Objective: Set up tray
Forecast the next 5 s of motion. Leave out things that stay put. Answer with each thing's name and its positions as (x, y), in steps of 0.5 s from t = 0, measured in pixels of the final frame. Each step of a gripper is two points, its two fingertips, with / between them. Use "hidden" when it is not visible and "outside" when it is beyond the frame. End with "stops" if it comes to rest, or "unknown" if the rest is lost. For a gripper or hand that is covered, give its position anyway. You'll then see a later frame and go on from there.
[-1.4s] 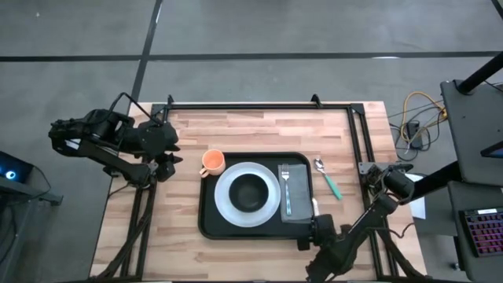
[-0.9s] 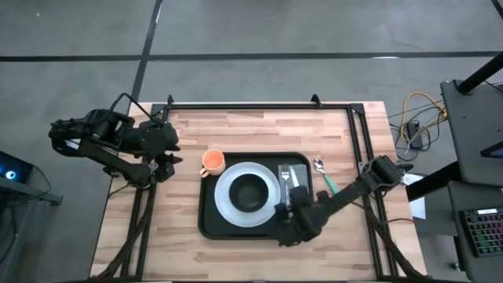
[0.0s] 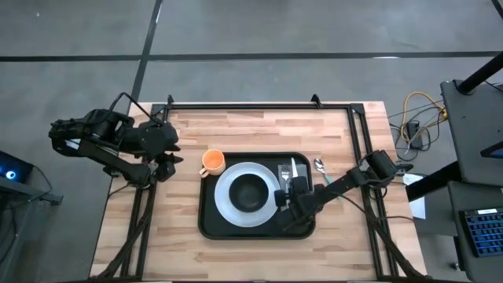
robot's right gripper: (295, 186)/(295, 186) (292, 185)/(292, 185) (292, 186)/(292, 186) (289, 185)/(293, 185) (314, 180)/(319, 179) (325, 175)/(330, 173) (322, 174)/(329, 170) (322, 176)/(328, 173) (318, 178)/(321, 176) (321, 176)/(321, 175) (303, 183)/(303, 183)

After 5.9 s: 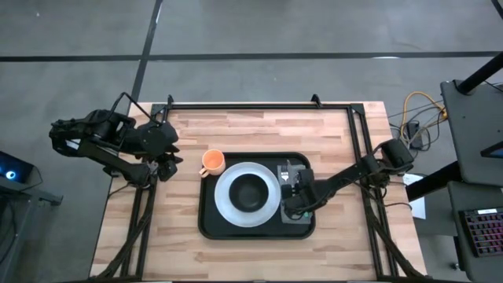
robot's left gripper: (179, 152)/(182, 160) (179, 152)/(182, 160) (190, 157)/(191, 166) (200, 157)/(200, 166) (193, 164)/(191, 172) (193, 190)/(187, 198) (191, 188)/(185, 196) (195, 186)/(191, 194) stops
robot's right gripper: (299, 186)/(300, 186) (296, 185)/(301, 184) (299, 174)/(303, 171) (309, 167)/(311, 165) (311, 173)/(312, 171) (311, 184)/(310, 181) (310, 189)/(309, 185) (321, 202)/(320, 198) (332, 185)/(331, 182) stops

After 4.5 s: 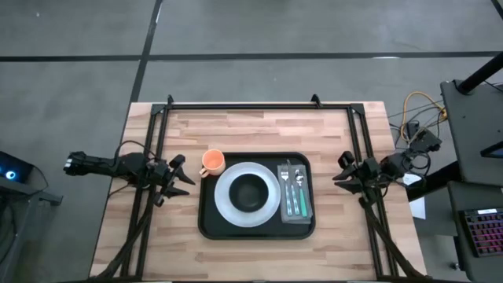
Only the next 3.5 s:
robot's right gripper: (333, 183)/(332, 180) (333, 183)/(331, 179) (328, 184)/(327, 181) (326, 185)/(325, 182) (322, 179)/(321, 175) (317, 182)/(317, 179) stops

